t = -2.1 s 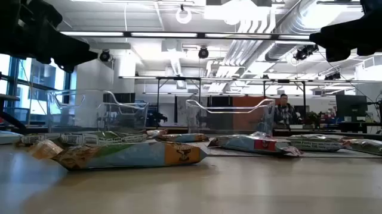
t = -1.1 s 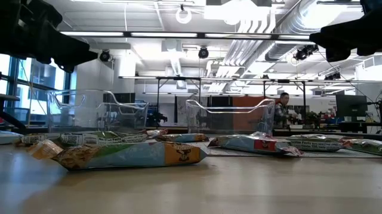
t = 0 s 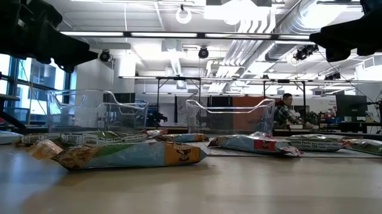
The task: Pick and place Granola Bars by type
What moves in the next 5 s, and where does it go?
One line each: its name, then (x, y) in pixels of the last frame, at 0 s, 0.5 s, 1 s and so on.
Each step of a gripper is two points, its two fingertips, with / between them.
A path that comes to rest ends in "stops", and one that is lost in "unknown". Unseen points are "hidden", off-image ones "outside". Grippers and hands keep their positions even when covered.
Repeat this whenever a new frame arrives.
robot's left gripper: (97, 56)/(89, 48) (97, 56)/(89, 48) (97, 56)/(89, 48) (97, 56)/(89, 48) (97, 56)/(89, 48) (97, 54)/(89, 46) outside outside outside outside outside
robot's right gripper: (320, 32)/(312, 37) (320, 32)/(312, 37) (320, 32)/(312, 37) (320, 34)/(312, 36) (327, 17)/(317, 21) outside/(312, 5) (312, 56)/(306, 58) (303, 103)/(300, 104) (303, 122)/(300, 121) (308, 142)/(305, 139) (306, 141)/(306, 141)

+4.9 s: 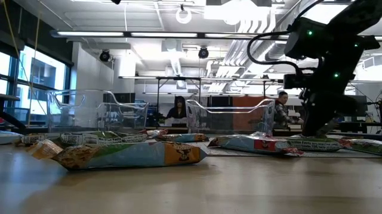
granola bar with orange trim: (315, 133) (300, 134) (286, 136) (283, 136) (281, 136) (278, 137) (241, 102) (236, 91) (240, 107) (240, 124) (236, 130)
blue and orange granola bar: (181, 138) (181, 138) (181, 138) (181, 138) (178, 138) (174, 137) stops
green and red granola bar: (366, 146) (366, 146) (366, 146) (366, 146) (363, 146) (359, 147) stops
blue and red granola bar: (255, 145) (255, 145) (255, 145) (255, 145) (249, 145) (238, 145) stops
green granola bar with nutrition label: (310, 144) (310, 144) (310, 144) (310, 144) (304, 144) (293, 144) stops
green granola bar with nutrition label: (100, 140) (100, 140) (100, 140) (100, 140) (96, 140) (89, 139) stops
robot's left gripper: outside outside outside outside outside outside outside outside (150, 21)/(150, 12) (151, 32)/(154, 22) (151, 45)/(155, 33)
robot's right gripper: (307, 141)/(307, 141) (277, 108)/(277, 108) (258, 76)/(258, 76) (285, 122)/(278, 119) (286, 134)/(277, 129) (281, 147)/(274, 143) (236, 102)/(235, 101) (225, 85)/(226, 84) (234, 109)/(235, 108) (232, 116)/(234, 114) (221, 80)/(223, 78)

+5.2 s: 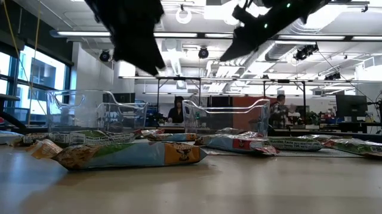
blue and orange granola bar: (173, 137) (173, 137) (173, 137) (178, 136) (202, 94) (211, 89) (209, 109) (210, 114) (210, 121) (211, 128) (211, 131)
blue and red granola bar: (236, 144) (236, 144) (236, 144) (246, 144) stops
green granola bar with nutrition label: (291, 144) (291, 144) (291, 144) (300, 144) stops
green granola bar with nutrition label: (88, 139) (88, 139) (88, 139) (95, 140) stops
robot's left gripper: (159, 76)/(166, 70) (170, 126)/(179, 125) (167, 140)/(176, 140) (172, 140)/(178, 140) (206, 92)/(210, 91) (203, 94)/(206, 93) (207, 111)/(210, 110) (211, 108)/(215, 106) (211, 106)/(216, 105) (223, 85)/(231, 80) (236, 50)/(242, 42)
robot's right gripper: (220, 60)/(222, 59) (223, 52)/(225, 52) (226, 57)/(228, 57) (230, 62)/(231, 63) (261, 69)/(259, 73) (281, 84)/(277, 86) (273, 98)/(269, 101) (270, 98)/(265, 99) (292, 98)/(279, 100) (337, 107)/(304, 105) (350, 102)/(312, 102)

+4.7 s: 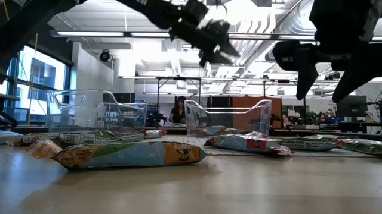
blue and orange granola bar: (122, 155) (122, 155) (122, 155) (122, 155) (122, 155) (119, 153) (135, 127) (170, 85) (206, 70) (212, 92) (215, 117)
robot's left gripper: (233, 62)/(240, 55) (242, 39)/(244, 27) (234, 4)/outside (175, 16)/outside (181, 66)/(186, 35) (155, 156)/(161, 160) (144, 160)/(147, 165) (196, 81)/(200, 80) (217, 69)/(220, 70) (210, 93)/(213, 92) (215, 102)/(219, 101)
robot's right gripper: (335, 102)/(303, 99) (354, 108)/(315, 105) (330, 78)/(302, 80) (270, 77)/(255, 74) (255, 62)/(242, 61) (253, 60)/(241, 59) (254, 59)/(242, 58) (249, 54)/(238, 55) (273, 82)/(262, 82) (268, 79)/(258, 80) (267, 78)/(257, 79)

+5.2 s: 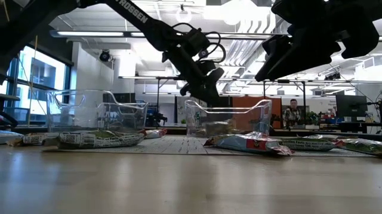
granola bar with orange trim: (43, 140) (43, 140) (43, 140) (43, 140) (43, 140) (43, 140) (43, 140) (43, 140) (45, 140) (46, 141) (62, 131)
robot's left gripper: (214, 103)/(220, 101) (221, 74)/(228, 70) (181, 34)/(188, 27) (127, 29)/(128, 24) (41, 83)/(38, 87) (42, 116)/(46, 119) (49, 115)/(56, 118) (30, 138)/(34, 141) (44, 136)/(50, 139) (46, 137)/(52, 140) (47, 147)/(51, 149)
robot's right gripper: (267, 78)/(257, 79) (267, 78)/(257, 79) (266, 78)/(257, 78) (263, 73)/(254, 74) (262, 71)/(253, 72) (260, 68)/(251, 70) (260, 68)/(251, 70) (258, 69)/(250, 71) stops

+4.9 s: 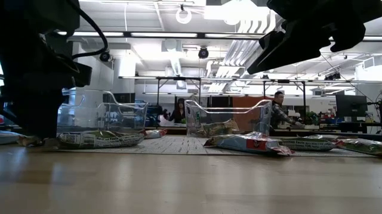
granola bar with orange trim: (48, 141) (119, 93) (180, 61) (195, 90) (202, 107) (206, 116) (209, 125) stops
robot's left gripper: (45, 147)/(51, 150) (91, 114)/(95, 112) (177, 64)/(183, 61) (204, 87)/(208, 85) (203, 104)/(207, 103) (206, 97)/(213, 94) (218, 59)/(224, 54) (214, 59)/(220, 54) (218, 59)/(224, 54) stops
robot's right gripper: (257, 70)/(249, 71) (257, 69)/(249, 71) (257, 69)/(249, 71) (254, 65)/(247, 67) (254, 65)/(246, 67) (252, 59)/(244, 62) (258, 69)/(250, 68) (306, 75)/(294, 76) (336, 121)/(331, 123) (353, 138)/(347, 138) (355, 142)/(348, 142)

